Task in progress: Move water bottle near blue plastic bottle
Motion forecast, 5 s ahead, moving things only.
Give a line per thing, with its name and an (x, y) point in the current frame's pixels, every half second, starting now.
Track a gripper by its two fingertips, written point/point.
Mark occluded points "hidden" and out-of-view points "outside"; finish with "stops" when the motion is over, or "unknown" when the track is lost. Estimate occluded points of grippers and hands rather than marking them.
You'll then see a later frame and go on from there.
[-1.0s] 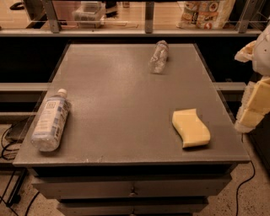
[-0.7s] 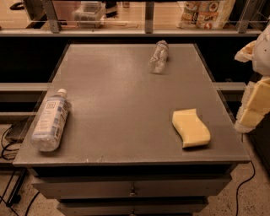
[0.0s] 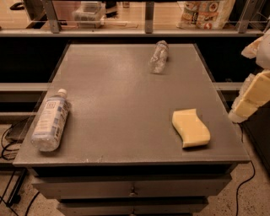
robot gripper: (232, 118)/(243, 54) (225, 103)/(248, 49) (217, 89)/(252, 44) (195, 78)/(234, 45) (174, 67)/(215, 46) (157, 57)/(201, 46) (151, 48)/(196, 43) (145, 45)/(191, 46) (139, 41)/(186, 49) (138, 38)/(183, 46) (136, 40)/(180, 47)

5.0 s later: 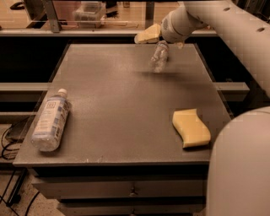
clear water bottle: (159, 57) (159, 57) (158, 57) (156, 55) (152, 48) (144, 35) (142, 31) (129, 42) (113, 59) (105, 80) (105, 93)
robot gripper: (136, 40)/(180, 47) (140, 46)/(175, 51) (144, 53)/(171, 56) (147, 55)/(166, 56) (145, 49)/(160, 48) (137, 38)/(150, 35) (134, 35)/(147, 31) (122, 46)/(135, 42) (107, 63)/(119, 57) (98, 83)/(111, 76) (97, 97)/(111, 89)

